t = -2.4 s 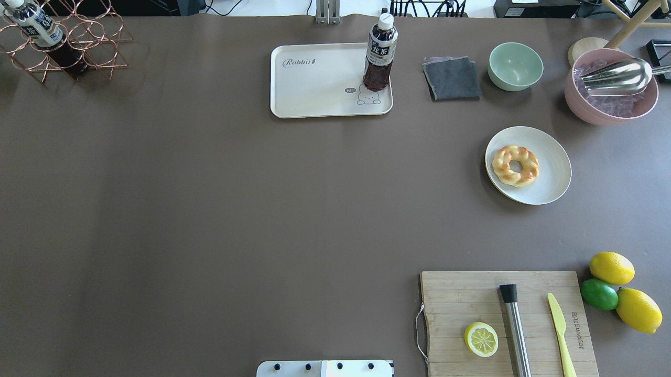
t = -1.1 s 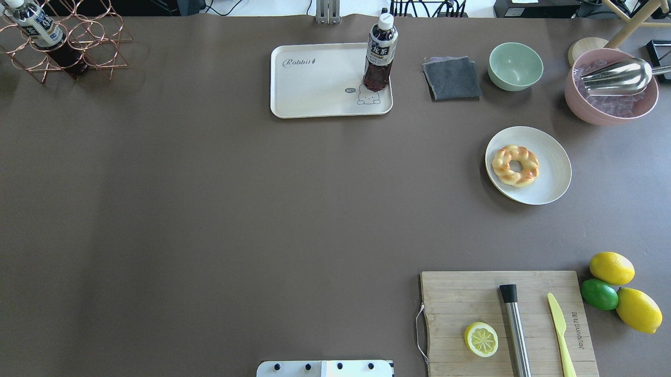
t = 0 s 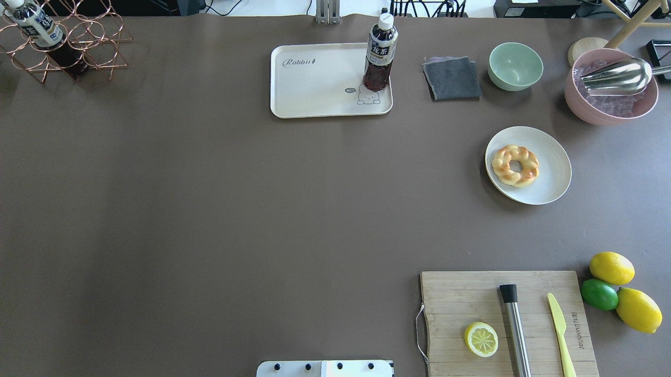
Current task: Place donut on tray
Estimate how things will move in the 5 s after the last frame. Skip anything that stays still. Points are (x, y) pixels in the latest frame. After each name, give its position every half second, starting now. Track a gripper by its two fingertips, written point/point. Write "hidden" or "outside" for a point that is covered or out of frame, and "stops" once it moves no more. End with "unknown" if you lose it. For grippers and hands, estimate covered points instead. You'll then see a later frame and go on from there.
white plate: (528, 165) (528, 165) (528, 165) (528, 165) (528, 165) (521, 161) (505, 153) (476, 141) (401, 131) (266, 132) (195, 146)
golden twisted donut: (516, 165) (516, 165) (516, 165) (516, 165) (516, 165) (508, 163) (491, 157) (463, 146) (391, 135) (259, 134) (189, 148)
robot's left gripper: outside outside outside outside outside outside outside outside outside/(10, 112) (44, 127)/(78, 121) (79, 136)/(112, 130)
robot's right gripper: outside outside (610, 148)/(646, 149) (561, 165)/(592, 170) (560, 175)/(577, 180) (561, 179)/(563, 179) (551, 172)/(552, 172) (504, 149)/(504, 149) (416, 144)/(417, 144) (320, 153)/(321, 153) (245, 170)/(247, 171)

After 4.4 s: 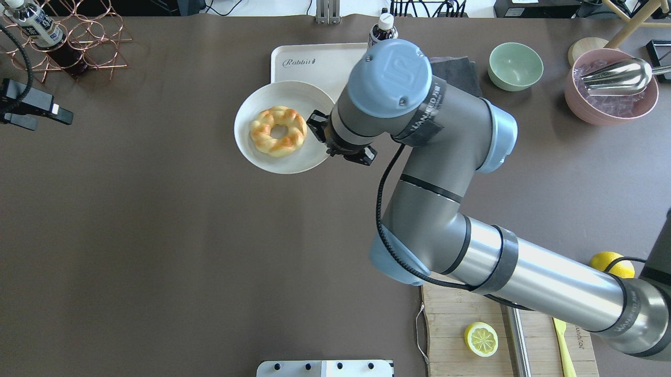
white plate: (285, 128) (214, 142) (176, 147) (161, 148) (158, 146) (157, 146) (156, 146) (156, 147) (158, 148) (210, 117) (255, 91)
golden twisted donut: (278, 131) (207, 144) (170, 151) (154, 153) (151, 152) (149, 152) (149, 152) (149, 155) (151, 156) (203, 126) (248, 100)
robot's left gripper: (26, 123)/(59, 118) (74, 135)/(108, 129) (85, 137)/(114, 132) (106, 143)/(113, 142) (108, 143)/(113, 143) (108, 144)/(114, 143) (112, 145)/(113, 145) (112, 145)/(114, 145) (119, 147)/(120, 147) (165, 128)/(166, 128) (225, 107)/(226, 106)
robot's right gripper: (343, 149)/(344, 149) (264, 167)/(266, 167) (213, 177)/(214, 178) (209, 177)/(210, 178) (205, 176)/(206, 177) (204, 176)/(205, 177) (204, 176)/(205, 176) (197, 159)/(220, 176) (195, 140)/(241, 169) (284, 127)/(330, 145) (412, 101)/(457, 106)

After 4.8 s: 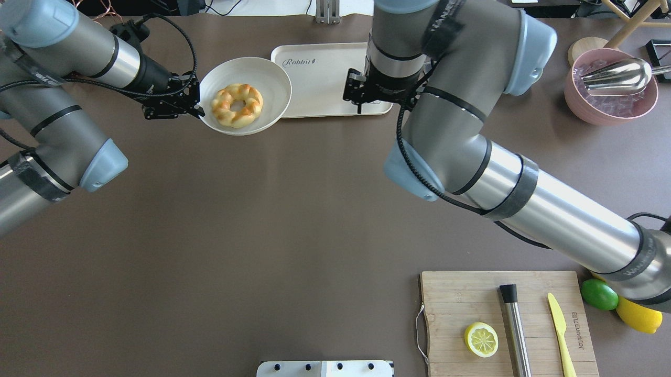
white plate: (244, 96) (266, 85) (288, 73) (308, 63) (310, 66) (311, 69) stops
golden twisted donut: (237, 106) (260, 94) (284, 83) (305, 72) (307, 75) (309, 78) stops
robot's left gripper: (198, 116)/(199, 116) (242, 97)/(243, 96) (256, 92)/(257, 91) (279, 90)/(280, 90) (284, 90)/(290, 85) (245, 108)/(273, 91) (128, 131)/(164, 121) outside/(6, 133) outside outside outside
robot's right gripper: (355, 113)/(401, 122) (484, 97)/(527, 99) (621, 107)/(664, 105) outside outside outside stops

